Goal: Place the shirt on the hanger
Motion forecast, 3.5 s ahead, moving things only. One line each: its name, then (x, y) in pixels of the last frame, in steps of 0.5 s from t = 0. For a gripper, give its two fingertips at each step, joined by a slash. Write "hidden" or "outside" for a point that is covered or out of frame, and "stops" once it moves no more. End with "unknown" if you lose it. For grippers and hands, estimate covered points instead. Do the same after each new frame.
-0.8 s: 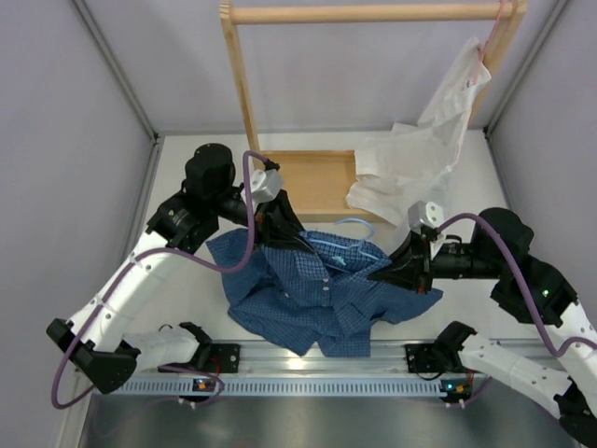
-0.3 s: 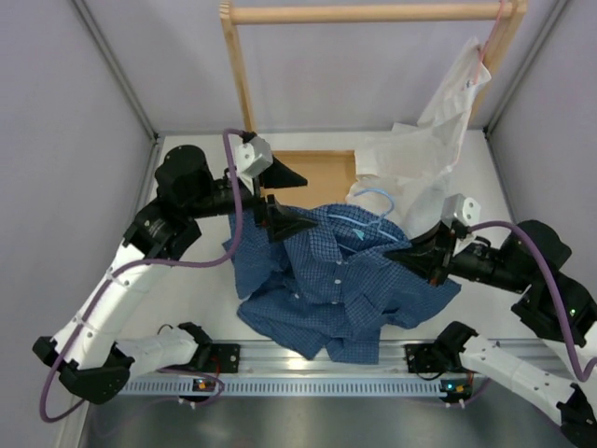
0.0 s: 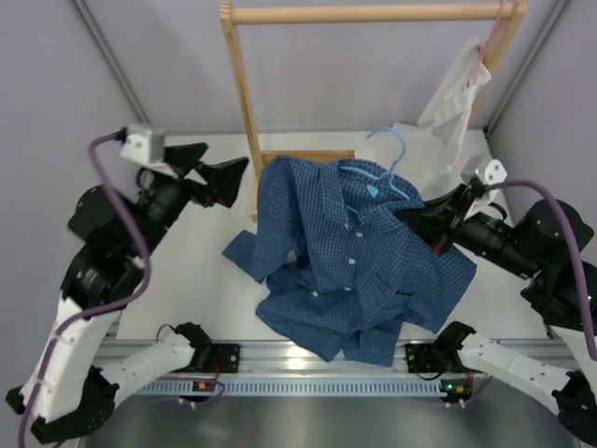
blue checked shirt: (350, 256) (373, 153) (366, 212) (359, 182) (342, 184) (332, 185) stops
light blue hanger: (373, 181) (406, 42) (357, 135) (371, 67) (327, 58) (305, 56) stops
robot's left gripper: (206, 145)/(245, 157) (192, 225)/(227, 232) (198, 233)/(233, 240) (159, 233)/(195, 222) (163, 232)/(198, 222) (163, 232)/(199, 222) (159, 233)/(194, 221) (159, 234)/(193, 222)
robot's right gripper: (394, 208)/(395, 207) (422, 89)/(423, 88) (369, 170)/(370, 169) (372, 103)/(373, 103) (329, 89)/(331, 89) (296, 95)/(298, 94) (286, 122)/(328, 114) (397, 211)/(438, 203)

